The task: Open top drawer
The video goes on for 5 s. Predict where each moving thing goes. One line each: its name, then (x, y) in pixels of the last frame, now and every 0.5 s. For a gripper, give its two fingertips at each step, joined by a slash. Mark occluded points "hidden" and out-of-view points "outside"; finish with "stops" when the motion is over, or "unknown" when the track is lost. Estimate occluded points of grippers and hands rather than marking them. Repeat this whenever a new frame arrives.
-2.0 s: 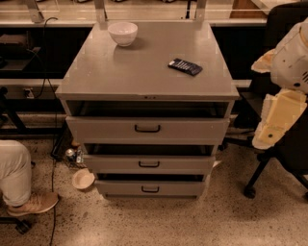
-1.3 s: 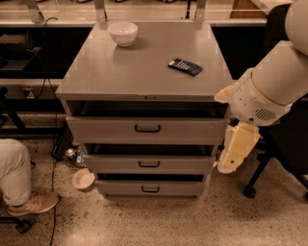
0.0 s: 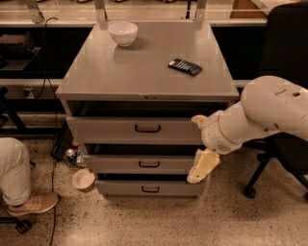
gray top drawer: (148, 118) (148, 118) (148, 118) (148, 118) (148, 118) (148, 118) (148, 118) (148, 126) (147, 133) (147, 135) (147, 138)
robot gripper with yellow fingers: (192, 120)/(191, 181) (191, 119)/(190, 180) (193, 117)/(193, 176) (195, 114)/(197, 169) (193, 111)/(196, 162) (188, 108)/(192, 156) (186, 112)/(188, 151) (187, 125)/(188, 149) (189, 137)/(189, 146) (191, 140)/(191, 146) (192, 144)/(192, 147)

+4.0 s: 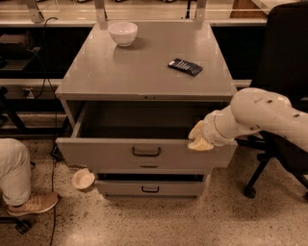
gray top drawer: (147, 133) (147, 135) (147, 138) (147, 138) (147, 138) (147, 138) (147, 138) (147, 138) (147, 141) (147, 145) (147, 149)
robot gripper with yellow fingers: (189, 137)/(189, 146) (191, 140)/(191, 146) (192, 144)/(192, 147) (193, 140)/(192, 151) (193, 130)/(192, 162) (192, 129)/(192, 173) (192, 127)/(193, 184) (189, 140)/(190, 177) (191, 149)/(191, 170) (194, 155)/(194, 169) (197, 164)/(197, 176)

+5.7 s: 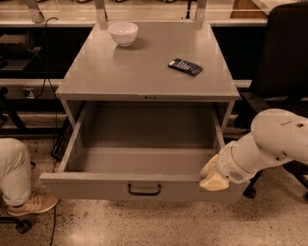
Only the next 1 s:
robot gripper with yellow fingers: (201, 175)/(201, 184) (204, 166)/(202, 191) (207, 158)/(204, 197)

